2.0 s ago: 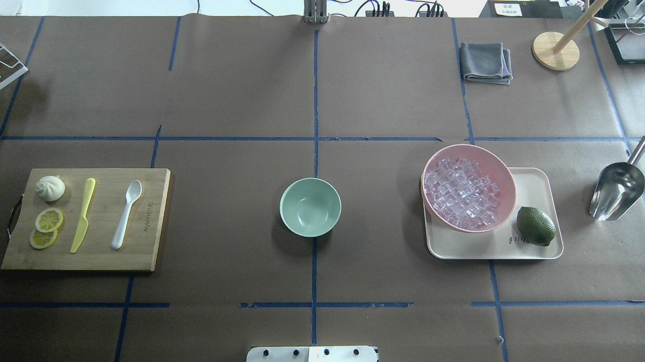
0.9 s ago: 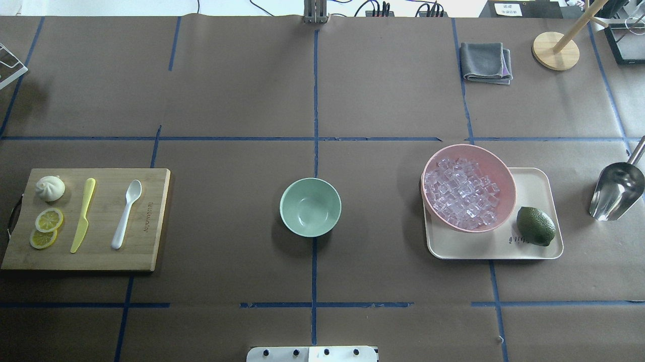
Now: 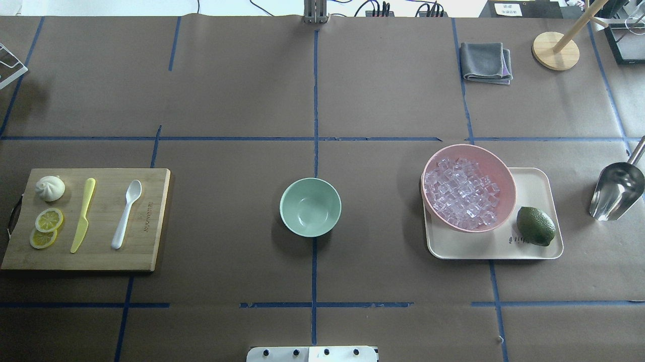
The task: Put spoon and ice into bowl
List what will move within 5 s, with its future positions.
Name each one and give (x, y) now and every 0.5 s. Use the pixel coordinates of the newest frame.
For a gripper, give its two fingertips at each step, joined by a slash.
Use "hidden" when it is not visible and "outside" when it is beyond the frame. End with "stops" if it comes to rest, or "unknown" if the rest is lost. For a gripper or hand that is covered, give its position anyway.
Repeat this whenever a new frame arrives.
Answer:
robot's left gripper: outside outside outside outside/(9, 138) (26, 164)/(70, 163) (72, 187)/(114, 186) (89, 195)/(129, 195) (105, 206)/(141, 206) (108, 208)/(141, 208) (112, 209)/(137, 209) (123, 211)/(130, 211)
robot's right gripper: outside outside outside outside outside outside outside outside (644, 116)/outside stops

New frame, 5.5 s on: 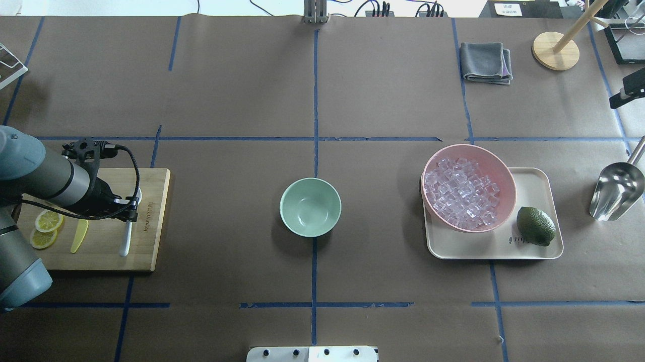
white plastic spoon: (130, 220) (196, 221) (261, 221) (297, 220) (320, 219) stops
robot's left gripper: (127, 216)/(133, 216) (155, 207)/(161, 207) (245, 211)/(251, 210) (306, 211)/(312, 209) (310, 208)/(321, 206) (274, 202)/(316, 192) (195, 192)/(241, 188) (98, 176)/(148, 182) (72, 171)/(122, 179) (65, 169)/(116, 178) (59, 168)/(109, 177)
robot's right gripper: (614, 105)/outside (553, 105)/(596, 115) (495, 118)/(538, 128) (465, 128)/(509, 139) (463, 129)/(507, 140) (453, 141)/(497, 150) (443, 159)/(486, 165) (442, 173)/(486, 174) (457, 184)/(498, 180) (460, 188)/(487, 185) (455, 197)/(480, 194)

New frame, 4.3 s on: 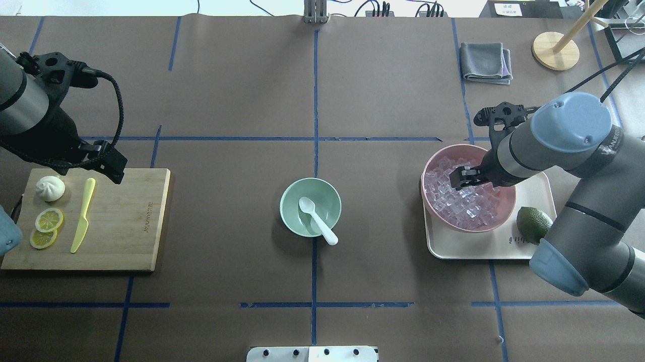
robot's left gripper: (68, 170)/(118, 179) (62, 169)/(112, 177) (57, 167)/(107, 176) (55, 168)/(106, 177) (55, 167)/(105, 176) (54, 167)/(104, 176) (53, 166)/(104, 175) (35, 166)/(85, 177) outside/(13, 165) outside outside
robot's right gripper: (457, 185)/(494, 182) (458, 192)/(483, 189) (454, 199)/(478, 196) (455, 199)/(479, 195) (456, 194)/(481, 191) (458, 193)/(480, 190) (466, 190)/(477, 189) (440, 188)/(452, 187) (373, 190)/(385, 190) (323, 190)/(334, 190) (300, 191)/(322, 191)

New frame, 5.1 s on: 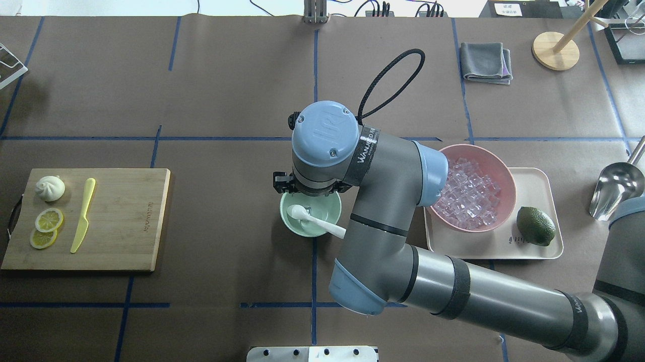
robot's right gripper: (296, 191)/(325, 191) (314, 176)/(357, 175) (448, 132)/(492, 124) (613, 104)/outside outside outside outside stops

